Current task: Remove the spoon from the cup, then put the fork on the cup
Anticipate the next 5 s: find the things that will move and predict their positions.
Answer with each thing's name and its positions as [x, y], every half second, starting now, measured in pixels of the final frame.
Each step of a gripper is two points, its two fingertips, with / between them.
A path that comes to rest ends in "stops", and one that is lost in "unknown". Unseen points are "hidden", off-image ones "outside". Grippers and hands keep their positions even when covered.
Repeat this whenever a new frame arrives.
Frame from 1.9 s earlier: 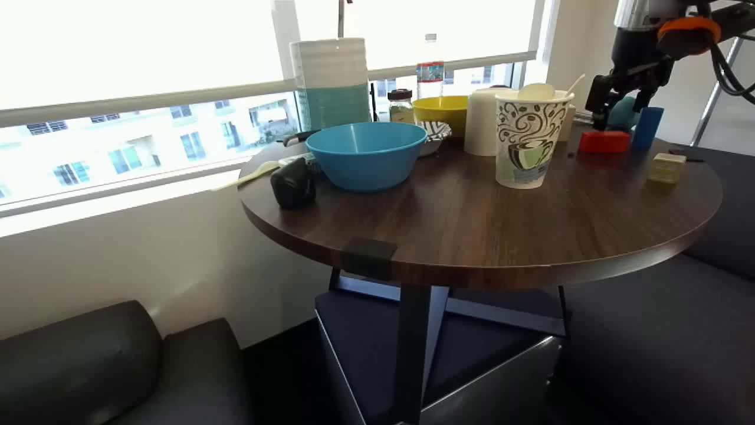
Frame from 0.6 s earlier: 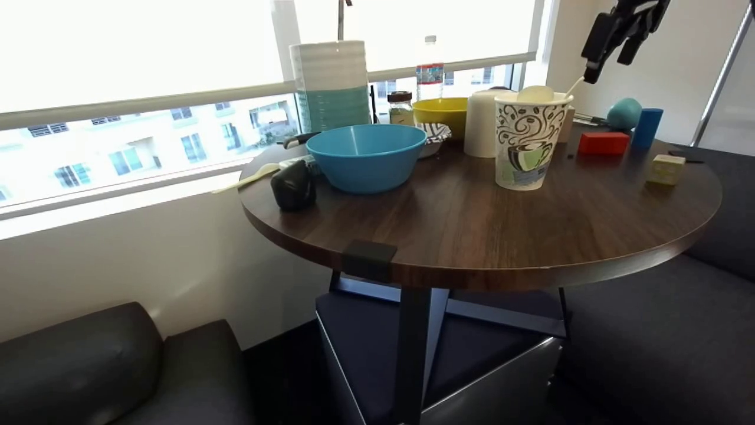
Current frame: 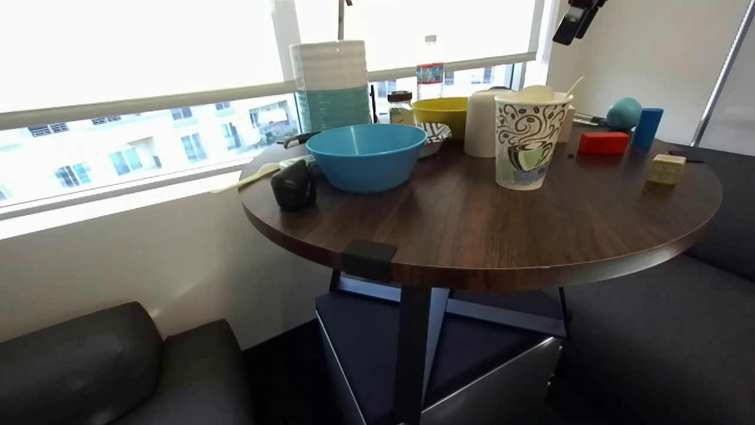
cream plastic spoon: [527, 127] [527, 127] [527, 127] [527, 127] [527, 127] [522, 125] [521, 124] [524, 122] [528, 119] [530, 111] [536, 78]
patterned paper cup: [526, 141] [526, 141] [526, 141] [526, 141] [526, 140] [525, 139] [524, 138] [533, 140] [546, 142] [551, 143] [553, 144]
gripper: [574, 37]/[561, 43] [569, 53]/[587, 55] [562, 60]/[590, 63] [535, 74]/[555, 78] [525, 96]/[538, 103] [522, 97]/[531, 103] [519, 91]/[530, 99] [515, 91]/[518, 94] [515, 82]/[516, 82] [517, 75]/[518, 75] [529, 43]/[530, 44]

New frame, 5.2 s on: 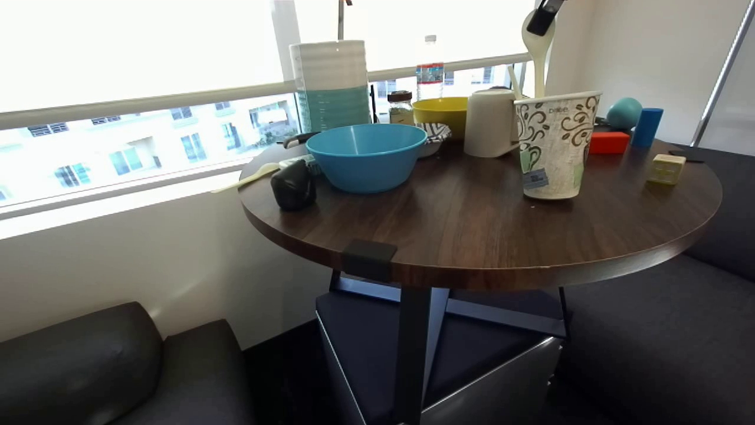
cream plastic spoon: [539, 65] [548, 49] [561, 33] [569, 21] [547, 46] [525, 71] [500, 110] [483, 138] [492, 168] [504, 192] [504, 192]
cream plastic fork: [534, 132] [536, 130] [559, 131] [605, 131] stops
patterned paper cup: [554, 144] [556, 142] [572, 144] [583, 144] stops
gripper: [534, 33]/[534, 34] [545, 12]/[545, 13] outside outside outside [524, 24]/[525, 24] [488, 87]/[488, 86] [471, 114]/[471, 114] [471, 119]/[471, 117] [475, 98]/[474, 92] [529, 44]/[514, 48]

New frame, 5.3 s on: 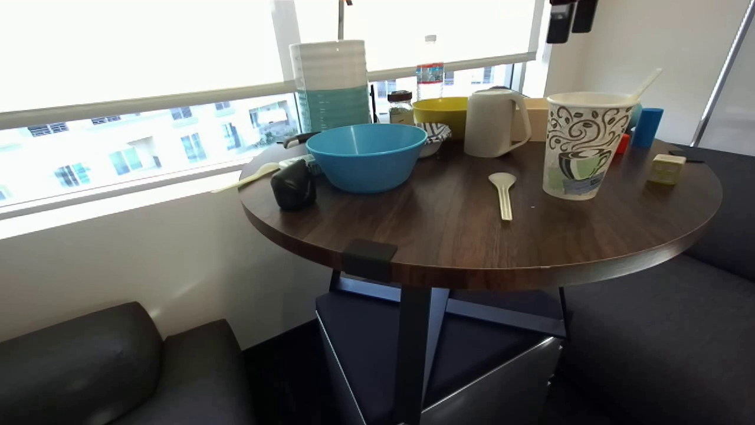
cream plastic fork: [605, 131] [605, 131] [605, 131] [605, 131] [605, 131] [605, 131] [605, 127] [604, 119] [603, 109] [612, 92] [633, 67]
gripper: [577, 33]/[554, 43] [651, 48]/[642, 57] [658, 71]/[645, 70] [662, 84]/[619, 89] [663, 92]/[616, 98] [659, 85]/[634, 87] [647, 82]/[644, 82] [642, 75]/[640, 76] [648, 63]/[645, 63] [661, 43]/[659, 43] [697, 6]/[696, 5]

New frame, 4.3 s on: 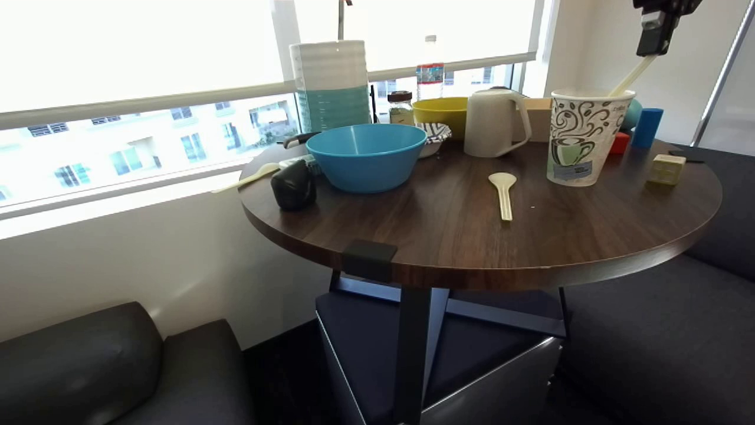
cream plastic fork: [602, 104] [623, 79] [633, 55] [630, 38] [628, 46] [606, 66] [600, 71] [599, 73] [603, 76] [605, 79] [598, 83]
gripper: [651, 56]/[649, 55] [681, 25]/[679, 24] outside outside [699, 4]/[700, 1] [668, 43]/[670, 40] [661, 50]/[664, 47] [655, 58]/[657, 55] [663, 67]/[665, 64] [661, 67]/[663, 64] [651, 75]/[652, 72]

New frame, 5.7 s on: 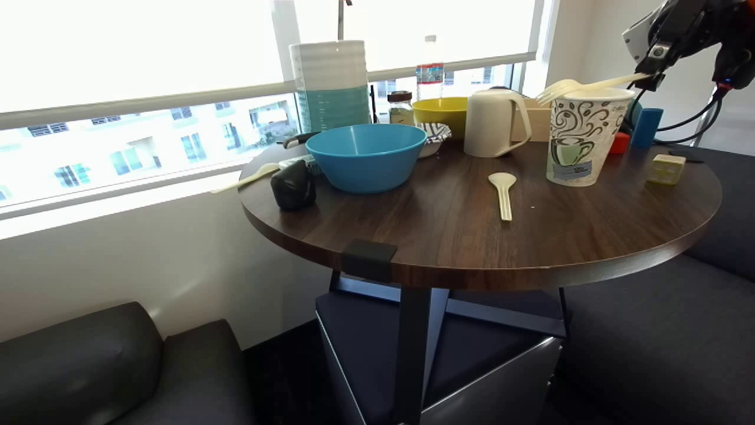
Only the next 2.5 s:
gripper: [643, 77]/[644, 74] [635, 91]/[651, 59] [630, 86]/[659, 21] [612, 40]/outside [602, 10]/outside [602, 6]/outside

